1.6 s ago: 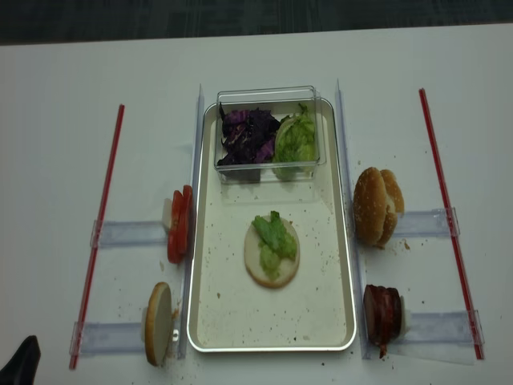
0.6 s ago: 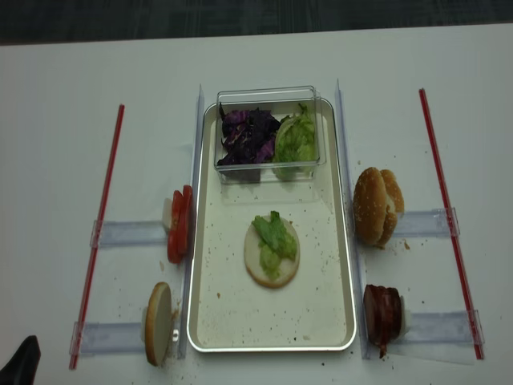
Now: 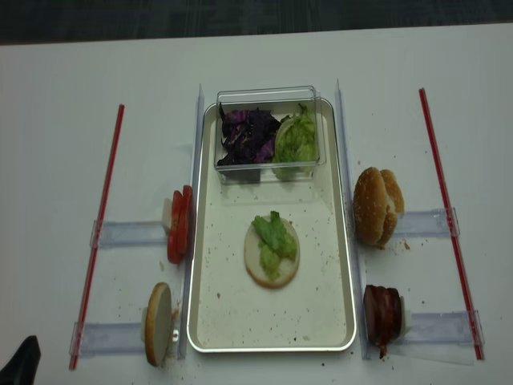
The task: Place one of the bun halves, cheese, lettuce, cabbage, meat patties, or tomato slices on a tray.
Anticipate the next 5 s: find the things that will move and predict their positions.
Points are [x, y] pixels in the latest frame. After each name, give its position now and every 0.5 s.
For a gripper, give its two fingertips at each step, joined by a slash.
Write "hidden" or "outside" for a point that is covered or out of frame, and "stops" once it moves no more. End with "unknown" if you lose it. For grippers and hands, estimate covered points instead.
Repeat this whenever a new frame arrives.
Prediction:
black robot gripper: [0, 340]/[34, 337] [2, 359]/[46, 357] [3, 378]/[59, 376] [7, 383]/[69, 383] [21, 346]/[83, 338] [38, 257]/[93, 252] [47, 215]/[100, 211] [90, 217]/[142, 218] [129, 213]/[182, 213] [164, 211]/[217, 209] [171, 216]/[222, 215]

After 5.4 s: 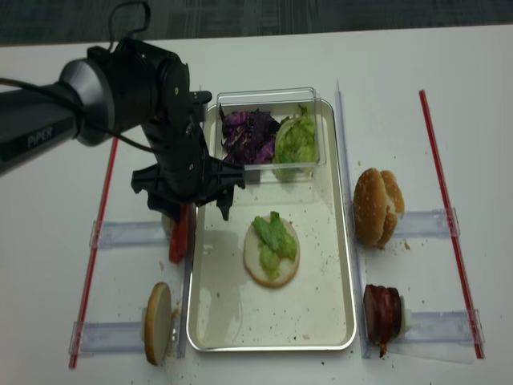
red tomato slice: [185, 220] [186, 221] [188, 222] [187, 221] [184, 214] [192, 208] [238, 212] [274, 217] [276, 225] [278, 235] [279, 241]
black robot gripper: [177, 221]/[226, 220] [181, 221]/[216, 221] [185, 222]/[196, 222] [186, 220]/[192, 220] [183, 212]/[189, 212] [189, 206]/[195, 205] [235, 211]/[241, 209] [273, 217]/[279, 213] [276, 225]/[281, 221] [278, 233]/[283, 230] [279, 239]/[284, 236]

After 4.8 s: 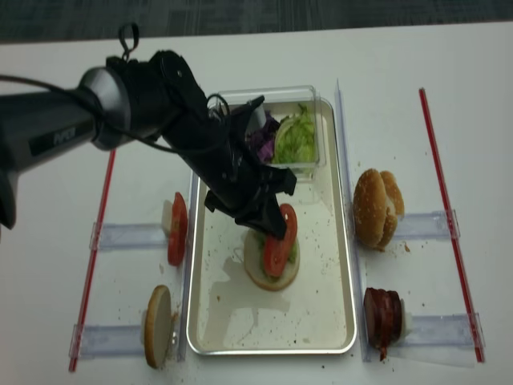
red tomato slice: [280, 241] [279, 241] [274, 243] [270, 245] stops
black robot gripper: [280, 239]/[285, 236] [278, 239]/[284, 236] [267, 239]/[288, 238] [255, 240]/[292, 240] [247, 238]/[286, 237] [240, 236]/[281, 234] [241, 225]/[282, 223] [240, 212]/[283, 211] [235, 192]/[281, 192] [168, 198]/[217, 213] [126, 197]/[178, 215]

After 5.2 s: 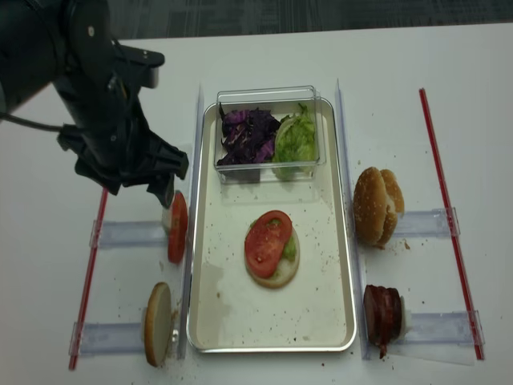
black robot gripper: [115, 194]/[168, 209] [58, 187]/[113, 189] [34, 200]/[92, 199] [14, 255]/[74, 253] [7, 321]/[57, 320] [0, 383]/[40, 383] [0, 354]/[29, 351] [0, 351]/[25, 348] [0, 345]/[28, 342] stops

